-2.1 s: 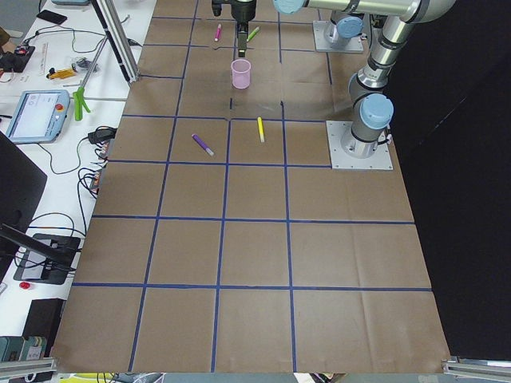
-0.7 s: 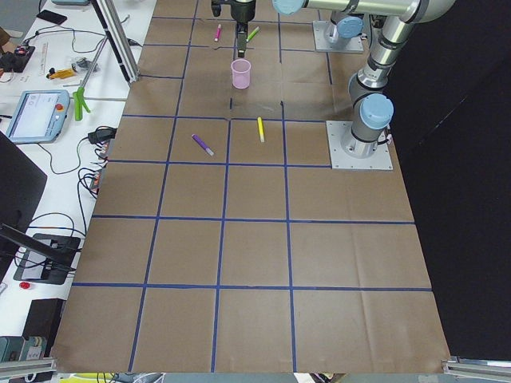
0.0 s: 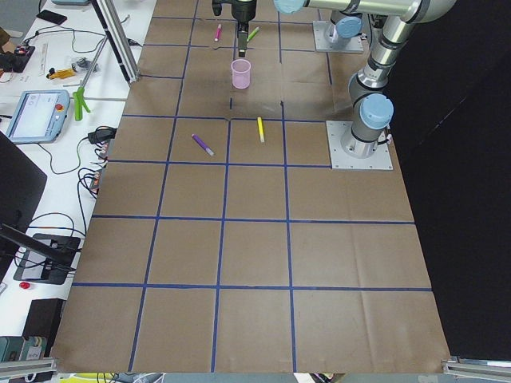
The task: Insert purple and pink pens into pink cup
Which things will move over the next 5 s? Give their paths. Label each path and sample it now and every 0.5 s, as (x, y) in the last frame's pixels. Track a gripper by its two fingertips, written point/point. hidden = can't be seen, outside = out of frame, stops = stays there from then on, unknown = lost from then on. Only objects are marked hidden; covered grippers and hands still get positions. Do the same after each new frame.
robot's left gripper: (242, 56)/(242, 40) (242, 57)/(243, 41) (232, 69)/(240, 53) (220, 86)/(236, 74) (203, 104)/(221, 94) (184, 120)/(202, 110) (183, 134)/(200, 124) (186, 139)/(203, 129) (188, 140)/(203, 132) (193, 139)/(199, 136) (195, 134)/(198, 132)
robot's right gripper: outside outside outside outside (227, 2)/(210, 1) (226, 15)/(211, 15) (224, 26)/(209, 26) (223, 31)/(207, 31) (223, 32)/(207, 31) stops

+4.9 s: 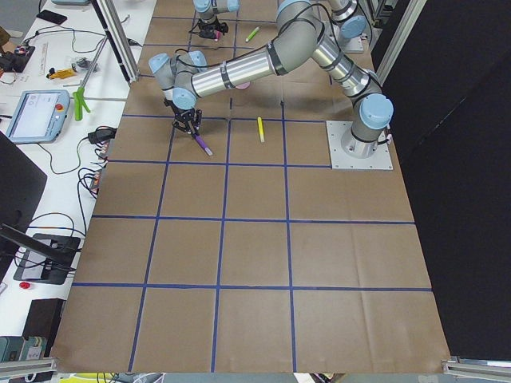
purple pen: (203, 144) (201, 135) (207, 106) (226, 65) (237, 48) (238, 52) (238, 55) (239, 61) (239, 67) stops
pink pen: (218, 33) (218, 33) hidden hidden hidden hidden (204, 4) hidden hidden hidden hidden
robot's left gripper: (195, 137)/(198, 135) (194, 115)/(197, 113) (203, 73)/(207, 71) (219, 40)/(222, 38) (230, 34)/(233, 32) (230, 31)/(233, 30) (234, 43)/(237, 41) (234, 48)/(238, 47) (227, 50)/(241, 45) (223, 41)/(241, 32) (222, 35)/(237, 21)
robot's right gripper: (225, 35)/(209, 33) (225, 34)/(210, 33) (224, 34)/(211, 34) (220, 35)/(215, 34) (217, 34)/(215, 34) (212, 24)/(209, 23) (208, 6)/(205, 5) outside outside outside outside

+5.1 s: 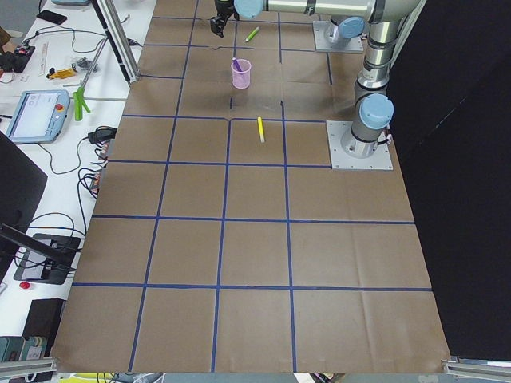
pink pen: hidden hidden hidden hidden hidden hidden (243, 61) (242, 66) (240, 71) stops
robot's left gripper: (222, 36)/(237, 20) (229, 54)/(240, 38) (234, 61)/(237, 44) (237, 59)/(236, 42) (239, 60)/(238, 43) (238, 61)/(236, 44) stops
robot's right gripper: outside (240, 7)/(237, 7) (242, 24)/(238, 24) (243, 44)/(240, 43) (244, 50)/(240, 49) (245, 54)/(241, 54) (244, 60)/(241, 59) (242, 64)/(239, 63) (246, 59)/(230, 55) (239, 40)/(221, 34) (241, 14)/(230, 5)

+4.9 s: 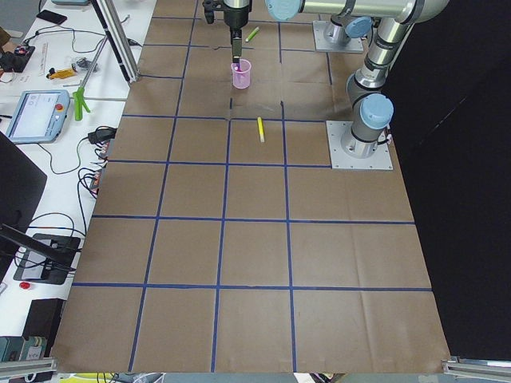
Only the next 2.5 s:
robot's right gripper: (242, 23)/(228, 16) outside outside stops

